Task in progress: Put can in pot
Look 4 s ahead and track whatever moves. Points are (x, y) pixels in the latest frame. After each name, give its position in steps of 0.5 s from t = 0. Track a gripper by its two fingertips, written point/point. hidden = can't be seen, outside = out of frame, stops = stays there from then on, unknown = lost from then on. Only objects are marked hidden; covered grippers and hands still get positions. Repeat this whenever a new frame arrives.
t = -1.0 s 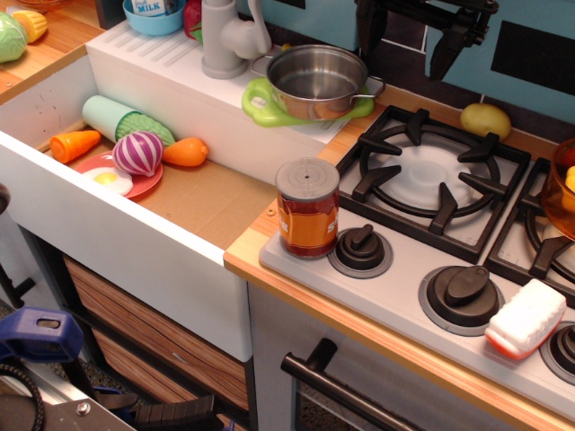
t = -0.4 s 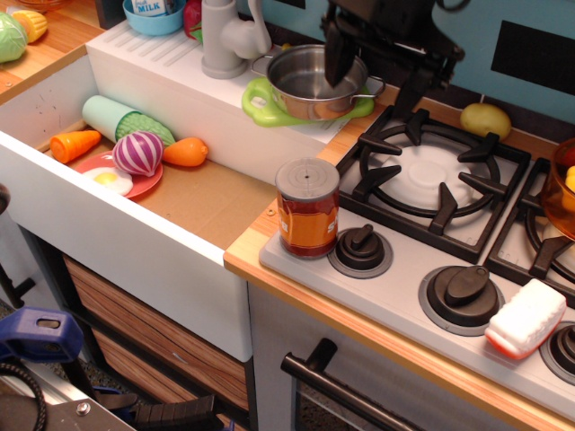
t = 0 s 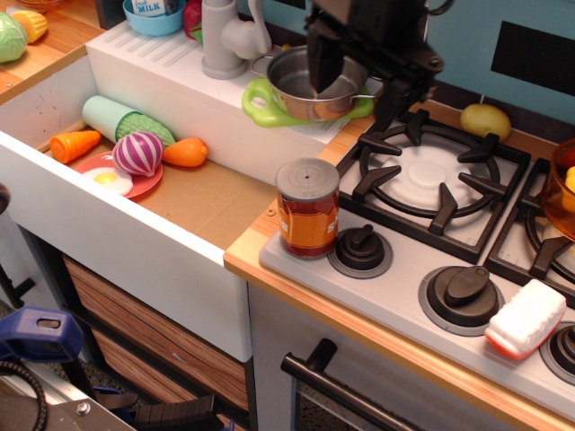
orange and red can: (308, 209) (308, 209) (308, 209) (308, 210) (306, 211) (306, 214) (295, 215) (293, 140) (294, 34)
black robot gripper: (319, 92)/(382, 130) (285, 124)/(345, 160) (280, 142)/(342, 178) (278, 162)/(339, 196) (273, 180)/(334, 213) (275, 195)/(339, 230) (265, 200)/(325, 233) (267, 126)/(323, 161) (270, 23)/(314, 56)

